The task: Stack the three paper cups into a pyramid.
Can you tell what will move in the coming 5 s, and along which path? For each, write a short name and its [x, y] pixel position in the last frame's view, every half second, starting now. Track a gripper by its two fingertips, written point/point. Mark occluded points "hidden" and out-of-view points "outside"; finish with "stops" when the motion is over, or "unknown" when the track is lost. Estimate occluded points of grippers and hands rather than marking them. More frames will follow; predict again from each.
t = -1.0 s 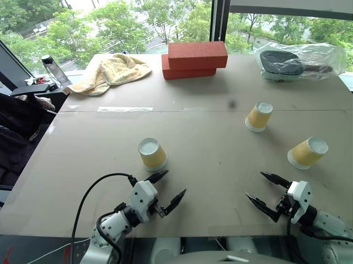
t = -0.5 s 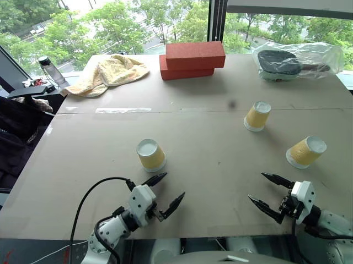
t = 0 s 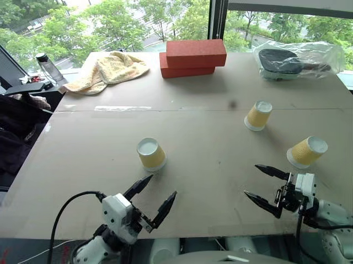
yellow paper cup: [152, 155] [155, 147] [156, 146] [172, 145] [199, 152] [220, 173] [220, 173] [220, 173] [220, 173] [220, 173] [213, 172]
yellow paper cup: [307, 153] [311, 155] [311, 155] [311, 155] [311, 155] [311, 155] [311, 155] [311, 155] [311, 154] [264, 175] [243, 178]
left gripper: [153, 174]/[176, 191] [131, 148]/[157, 156] [145, 135]/[169, 145] [164, 132]/[183, 142] [197, 137]/[208, 153] [226, 155]/[229, 183] [215, 128]/[222, 156] [216, 123]/[226, 152] [214, 122]/[224, 152] [197, 139]/[200, 172] [194, 147]/[195, 183]
right gripper: [255, 165]/[244, 191] [245, 158]/[237, 188] [245, 160]/[237, 190] [247, 154]/[238, 183] [259, 152]/[247, 180] [272, 153]/[258, 179] [333, 137]/[304, 148] [335, 142]/[307, 146] [327, 144]/[303, 145] [273, 160]/[255, 174] [245, 158]/[234, 183]

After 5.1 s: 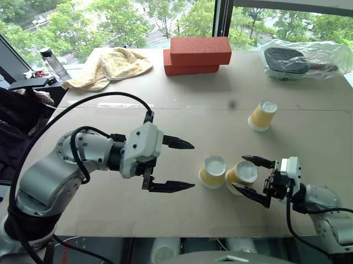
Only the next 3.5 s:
yellow paper cup: [262, 117] [262, 116] [262, 115] [261, 114] [260, 113] [252, 127] [236, 156] [234, 157]
left gripper: [195, 148]/[195, 185] [196, 136]/[201, 168] [198, 121]/[208, 147] [198, 113]/[212, 135] [197, 116]/[210, 139] [188, 129]/[195, 157] [188, 139]/[189, 174] [189, 140]/[190, 175]
right gripper: [242, 157]/[232, 183] [255, 140]/[243, 159] [269, 119]/[252, 130] [274, 105]/[255, 111] [271, 102]/[256, 109] [265, 113]/[251, 128] [248, 138]/[237, 164] [247, 139]/[244, 176]

